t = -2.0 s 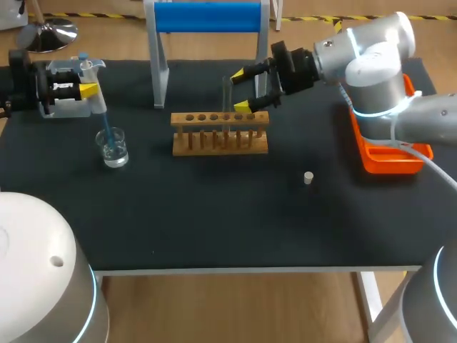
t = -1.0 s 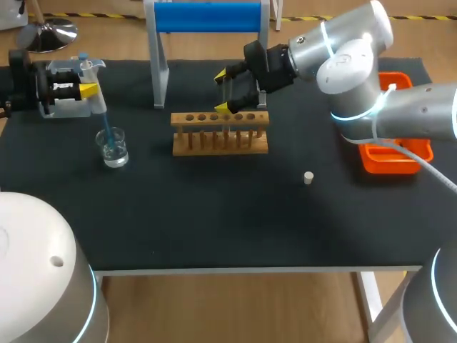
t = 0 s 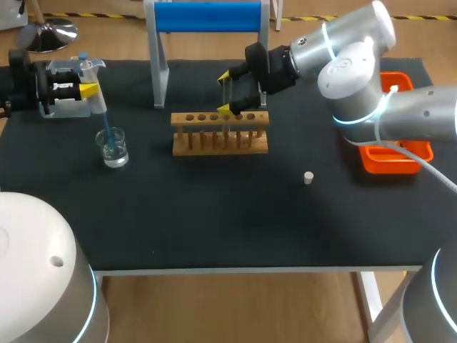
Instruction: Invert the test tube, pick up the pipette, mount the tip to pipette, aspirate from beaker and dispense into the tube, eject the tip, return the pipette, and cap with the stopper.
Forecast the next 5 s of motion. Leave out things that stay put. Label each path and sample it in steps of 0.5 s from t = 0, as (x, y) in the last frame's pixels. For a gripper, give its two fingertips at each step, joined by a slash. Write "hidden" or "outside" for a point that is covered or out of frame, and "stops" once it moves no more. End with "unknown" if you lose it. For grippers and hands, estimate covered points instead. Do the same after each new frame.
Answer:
white pipette: (92, 85) (92, 70) (91, 55) hidden hidden hidden hidden hidden hidden (226, 0) (227, 1)
blue pipette tip: (109, 132) (106, 121) (104, 111) (125, 88) (161, 58) (196, 27) (222, 28) (225, 28) (225, 28) (227, 30) (228, 33)
robot's left gripper: (97, 77)/(98, 84) (97, 77)/(98, 84) (95, 57)/(96, 65) (101, 7)/(102, 15) outside outside outside outside outside outside outside

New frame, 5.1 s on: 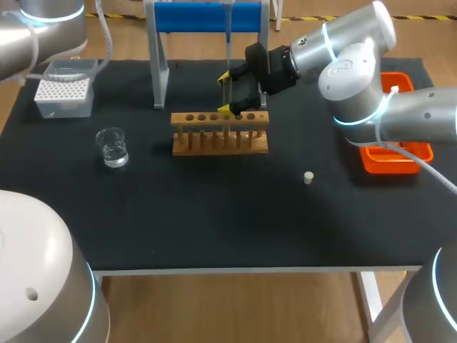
blue pipette tip: (228, 34) (229, 40) (230, 45) (229, 48) (228, 51) (228, 54) (231, 53) (230, 49) (226, 48) (226, 53) (226, 57)

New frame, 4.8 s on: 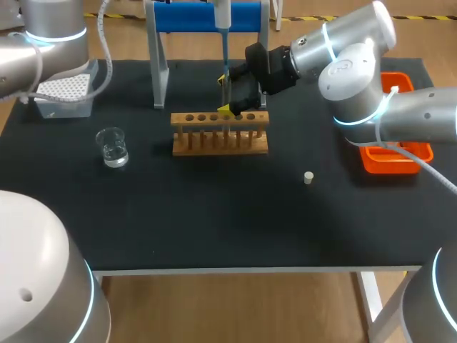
white pipette: (222, 6) (223, 6) (223, 6) (223, 6) (223, 6) (223, 7) (224, 8) (224, 8) (225, 10) (228, 11) (230, 14)
blue pipette tip: (226, 57) (226, 57) (226, 57) (226, 57) (226, 57) (227, 60) (227, 61) (227, 63) (226, 66) (227, 68) (228, 71)
robot's left gripper: outside outside outside outside outside outside outside outside outside/(231, 2) outside/(235, 6) (239, 4)/(238, 11)

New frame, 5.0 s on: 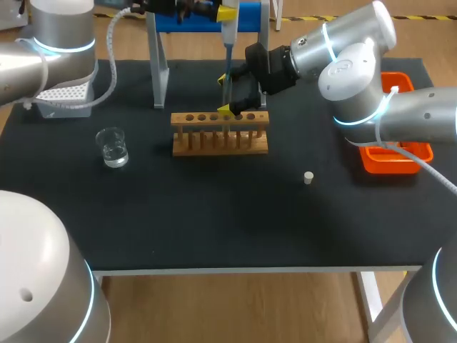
robot's right gripper: (217, 111)/(217, 86) (217, 111)/(217, 86) (217, 111)/(217, 86) (217, 111)/(217, 86) (217, 111)/(217, 86) (218, 109)/(218, 83) (243, 104)/(244, 77) (259, 84)/(262, 55) (269, 39)/(272, 8) (266, 1)/outside outside

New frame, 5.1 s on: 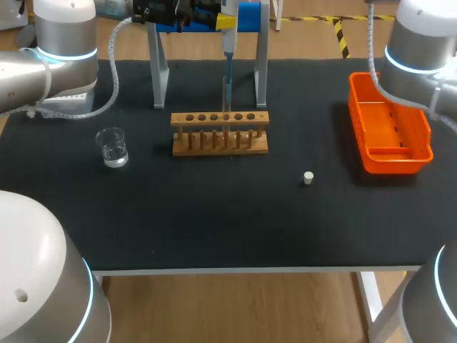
robot's right gripper: outside outside outside outside outside outside outside outside (271, 28)/outside (273, 79)/(272, 48) (253, 93)/(251, 65)

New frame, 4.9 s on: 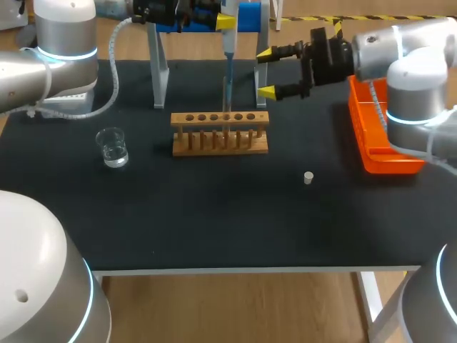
white pipette: (230, 21) (230, 21) (230, 21) (230, 21) (230, 21) (230, 21) (230, 21) (230, 21) (231, 17) (232, 14) (232, 10)
blue pipette tip: (229, 79) (229, 79) (229, 79) (229, 79) (229, 79) (229, 79) (229, 79) (229, 79) (230, 76) (229, 72) (228, 67)
robot's left gripper: (238, 12)/(236, 19) (238, 12)/(236, 19) (238, 12)/(236, 19) (238, 12)/(236, 19) (238, 12)/(236, 19) (238, 12)/(236, 19) (238, 12)/(236, 19) (238, 12)/(236, 19) (239, 8)/(238, 15) (240, 3)/(239, 10) outside/(239, 5)
robot's right gripper: (256, 91)/(254, 62) (240, 99)/(239, 72) (227, 102)/(227, 77) (220, 105)/(220, 81) (216, 109)/(218, 84) (208, 111)/(211, 85) stops

